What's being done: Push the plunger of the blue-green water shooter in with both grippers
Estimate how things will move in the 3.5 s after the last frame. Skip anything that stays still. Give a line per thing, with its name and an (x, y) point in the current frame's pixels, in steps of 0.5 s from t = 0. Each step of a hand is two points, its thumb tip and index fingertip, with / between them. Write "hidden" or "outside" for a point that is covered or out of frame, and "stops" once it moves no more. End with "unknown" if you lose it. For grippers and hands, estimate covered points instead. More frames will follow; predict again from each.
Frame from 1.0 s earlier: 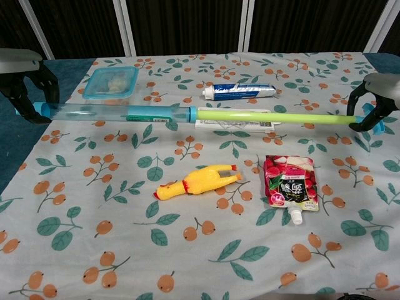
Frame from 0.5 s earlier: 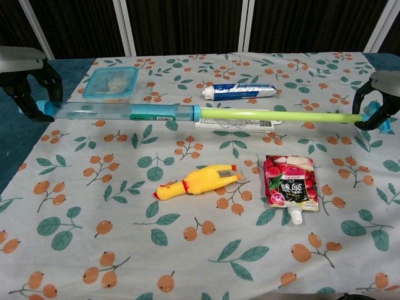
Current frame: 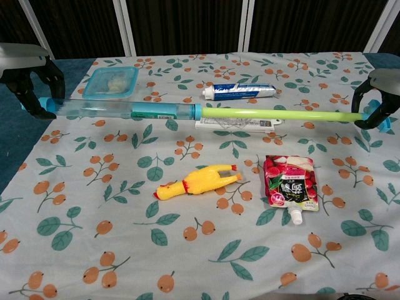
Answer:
blue-green water shooter: (200, 112) (206, 111) (209, 115) (211, 118) (216, 119) (220, 119) (231, 146) (231, 144)
left robot hand: (55, 118)/(59, 103) (68, 119)/(72, 104) (91, 121)/(95, 106) (109, 123)/(112, 108) (120, 125)/(123, 110) (128, 127)/(131, 111) (104, 133)/(119, 96) (49, 112)/(66, 50)
right robot hand: (356, 123)/(355, 113) (349, 123)/(347, 112) (325, 125)/(323, 114) (310, 129)/(306, 118) (307, 129)/(305, 118) (307, 127)/(304, 116) (321, 141)/(306, 88) (395, 129)/(376, 62)

